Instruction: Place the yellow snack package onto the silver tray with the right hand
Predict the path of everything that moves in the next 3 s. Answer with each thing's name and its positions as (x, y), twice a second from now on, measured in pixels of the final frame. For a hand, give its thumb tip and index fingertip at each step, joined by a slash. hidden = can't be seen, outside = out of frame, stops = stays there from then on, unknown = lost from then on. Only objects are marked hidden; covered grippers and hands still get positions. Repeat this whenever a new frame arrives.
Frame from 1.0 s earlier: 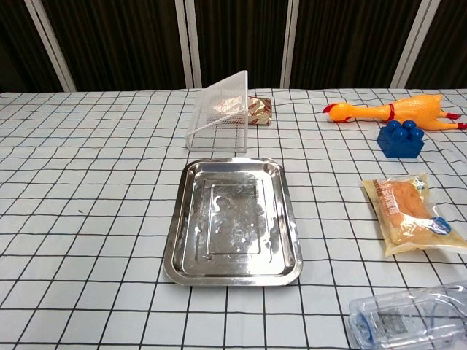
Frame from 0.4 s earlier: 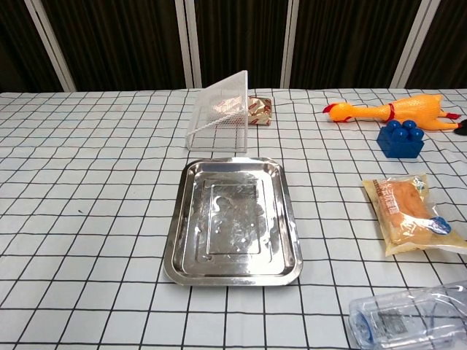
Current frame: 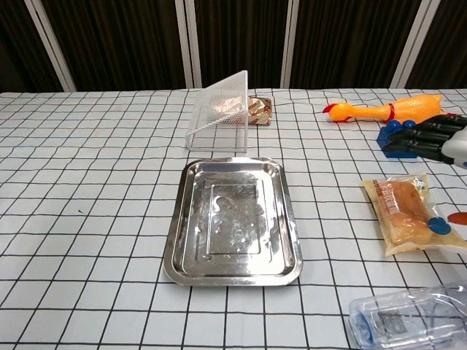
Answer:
yellow snack package: (409, 214) (414, 217) (432, 228) (382, 200) (298, 187) (248, 195) (238, 200)
right robot hand: (448, 218)/(382, 149) (439, 237)/(366, 196) (441, 250)/(406, 227) (390, 219)/(359, 197) (301, 204)/(276, 180) (251, 208)/(204, 169) (276, 208)/(205, 155)

